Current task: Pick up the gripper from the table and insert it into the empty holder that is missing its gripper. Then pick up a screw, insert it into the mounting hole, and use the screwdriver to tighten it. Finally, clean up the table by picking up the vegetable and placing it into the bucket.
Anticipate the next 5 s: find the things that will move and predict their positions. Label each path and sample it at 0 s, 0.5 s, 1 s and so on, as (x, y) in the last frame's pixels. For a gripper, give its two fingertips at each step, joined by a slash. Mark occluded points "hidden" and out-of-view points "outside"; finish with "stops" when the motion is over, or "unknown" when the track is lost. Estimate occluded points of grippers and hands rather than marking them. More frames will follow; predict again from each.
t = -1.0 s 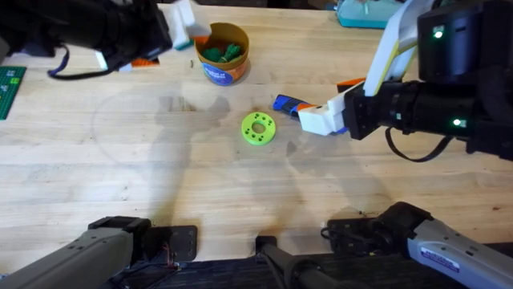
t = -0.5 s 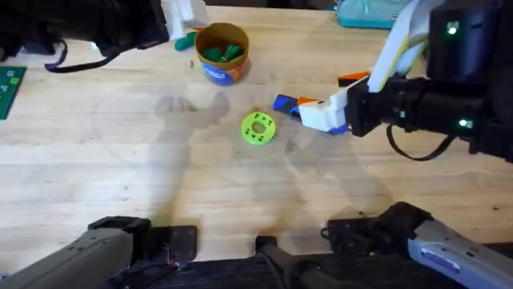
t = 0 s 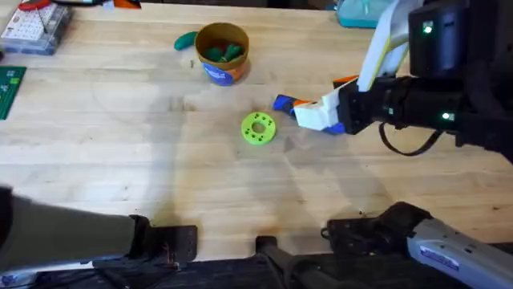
green toy cucumber: (188, 40) (188, 40) (188, 40) (188, 40) (188, 40) (188, 40) (188, 39) (187, 39) (195, 33) (205, 25) (210, 26)
left gripper: (186, 0)/(141, 7) outside (188, 20)/(163, 8) (193, 43)/(171, 27) (194, 42)/(172, 28) (193, 41)/(172, 28) (192, 47)/(175, 31) (188, 47)/(178, 34) (194, 43)/(186, 29) (201, 38)/(194, 23) (205, 36)/(196, 19)

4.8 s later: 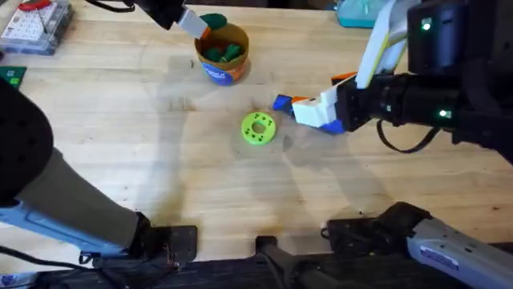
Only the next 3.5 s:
green toy cucumber: (211, 21) (208, 34) (206, 44) stops
left gripper: (206, 35)/(200, 19) (202, 38)/(189, 17) (204, 48)/(179, 17) (213, 65)/(177, 21) (214, 65)/(178, 23) (211, 72)/(172, 30) (201, 78)/(155, 41) (195, 79)/(145, 47)
right gripper: (292, 98)/(331, 80) (306, 89)/(346, 75) (325, 79)/(364, 70) (339, 75)/(377, 65) (339, 76)/(378, 66) (340, 78)/(378, 70) (344, 82)/(381, 75) (346, 84)/(383, 79)

